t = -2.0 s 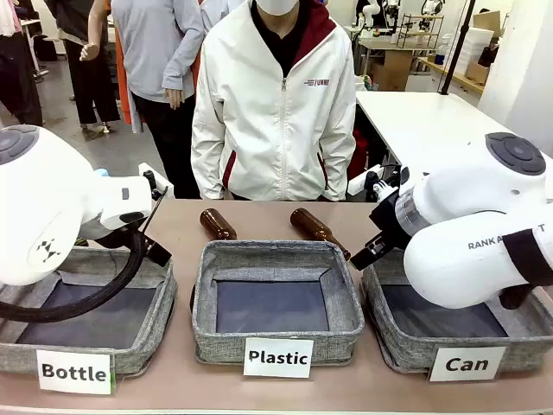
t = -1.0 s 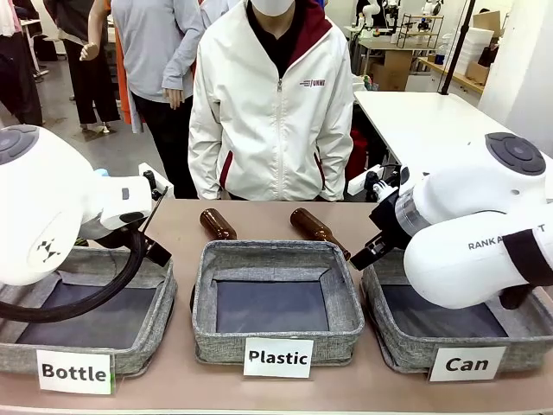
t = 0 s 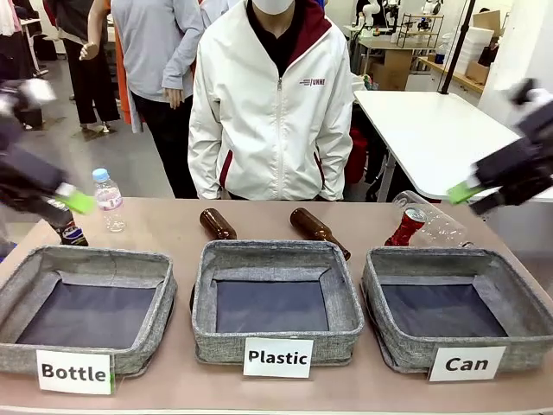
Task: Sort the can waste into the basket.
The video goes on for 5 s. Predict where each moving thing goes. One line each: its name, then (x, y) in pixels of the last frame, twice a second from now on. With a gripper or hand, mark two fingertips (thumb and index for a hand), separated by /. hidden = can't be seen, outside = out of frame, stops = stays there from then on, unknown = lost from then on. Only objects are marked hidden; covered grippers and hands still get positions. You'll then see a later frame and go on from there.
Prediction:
brown glass bottle: (318, 233) (318, 233) (318, 233) (318, 233) (318, 233) (319, 233) (316, 213) (235, 220) (124, 258) (103, 300) (117, 304)
left gripper: (92, 207)/(69, 221) outside outside outside outside (33, 186)/(21, 182) (28, 187)/(14, 183) (20, 189)/(7, 185) (14, 189)/(2, 185) outside outside
hand on the left: outside outside outside (228, 195)/(219, 201) (263, 181)/(258, 188) (312, 205)/(304, 215) (326, 208)/(314, 221) (251, 215)/(229, 226) (149, 249)/(112, 257) (132, 284)/(89, 300) (153, 269)/(117, 286)

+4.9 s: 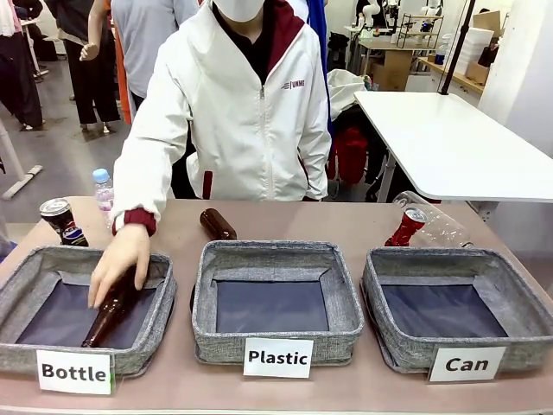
brown glass bottle: (223, 231) (223, 231) (223, 231) (223, 231) (223, 231) (223, 231) (223, 231) (193, 219) (156, 204) (88, 231) (69, 300)
left gripper: outside outside outside outside outside outside outside outside (28, 228)/(31, 209) (39, 233)/(41, 215) outside
hand on the left: (138, 288)/(97, 306) (210, 194)/(199, 204) outside outside outside (242, 169)/(240, 176) (231, 206)/(226, 215) (202, 212)/(186, 220) (171, 205)/(143, 210) (115, 232)/(68, 228) (101, 290)/(49, 301)

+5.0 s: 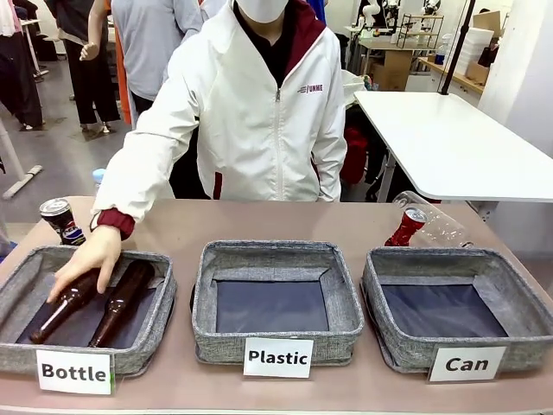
brown glass bottle: (69, 300) (79, 303) (91, 303) stops
black Pepsi can: (65, 225) (65, 225) (65, 225) (65, 225) (65, 225) (65, 225) (65, 225) (66, 225) (69, 224) (73, 225) (76, 224)
left gripper: outside outside outside outside (33, 236)/(38, 215) (40, 238)/(41, 217) (55, 238)/(52, 216) (66, 240)/(62, 218) (73, 239)/(69, 219) (82, 230)/(76, 218) (84, 227)/(79, 215)
hand on the left: (101, 290)/(49, 301) (100, 289)/(57, 303) (232, 160)/(229, 168) outside outside outside outside outside outside outside outside
hand on the right: outside outside outside outside outside outside outside outside (359, 169)/(369, 176) (411, 203)/(442, 204) (404, 212)/(446, 215)

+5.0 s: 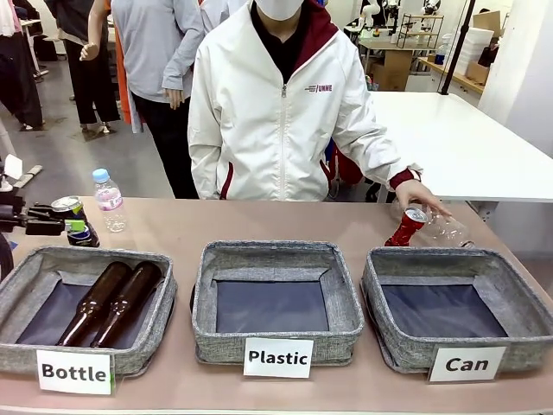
black Pepsi can: (76, 224) (34, 190) hidden hidden (99, 267) (87, 236) (34, 214) (156, 214) (398, 271) (385, 262) (450, 254)
large clear plastic bottle: (432, 223) (449, 176) (372, 138) (280, 237) (274, 279) (271, 296) stops
left gripper: (84, 227)/(79, 215) (42, 191)/(39, 177) outside outside (100, 275)/(110, 242) (93, 242)/(98, 214) (38, 219)/(43, 192) (166, 222)/(166, 195) (412, 301)/(406, 265) (400, 289)/(397, 254) (421, 281)/(467, 266)
hand on the right: (404, 212)/(446, 215) (416, 176)/(459, 158) (355, 143)/(380, 130) (288, 228)/(307, 242) (280, 255)/(288, 277) (289, 188)/(295, 198) (307, 201)/(316, 207) outside outside outside outside

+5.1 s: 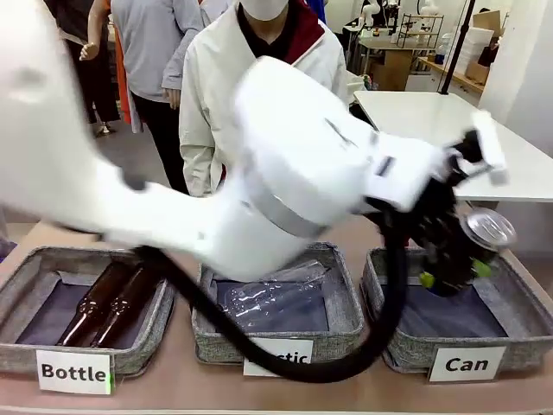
black Pepsi can: (467, 252) (482, 266) (475, 287) (467, 301) (459, 303) stops
small water bottle with blue cap: hidden (109, 201) (109, 201) (108, 200) (106, 200) (177, 184) (242, 245) (253, 274) (254, 279) stops
left gripper: (427, 280)/(485, 270) (460, 288)/(495, 273) (451, 286)/(506, 278) (443, 269)/(506, 269) (435, 227)/(490, 239) (378, 146)/(364, 124) (425, 228)/(416, 215) (551, 265)/(551, 238) (527, 249)/(525, 222) (394, 155)/(385, 144) (205, 155)/(203, 167)
hand on the left: outside outside outside outside (111, 192)/(85, 192) (190, 175)/(164, 182) (251, 225)/(251, 244) (262, 257)/(262, 274) outside outside outside

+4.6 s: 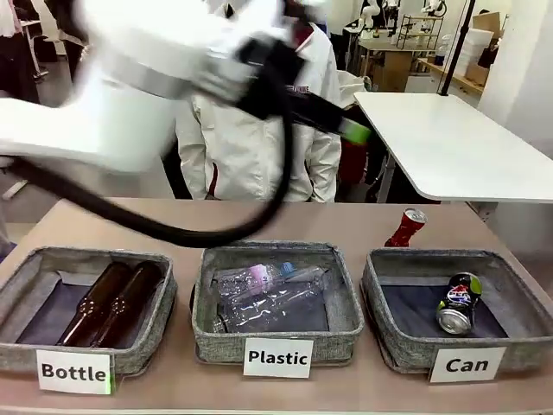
left gripper: (368, 137)/(357, 128) (165, 160)/(165, 177) (37, 171)/(47, 205) (24, 165)/(41, 202) (16, 161)/(38, 200) stops
right gripper: outside outside (439, 154)/(447, 213) (439, 157)/(446, 217) (453, 167)/(463, 218) (489, 188)/(506, 214) (508, 200)/(527, 210) (491, 207)/(500, 207) (464, 225)/(459, 210) (444, 238)/(436, 218) (432, 239)/(426, 218)

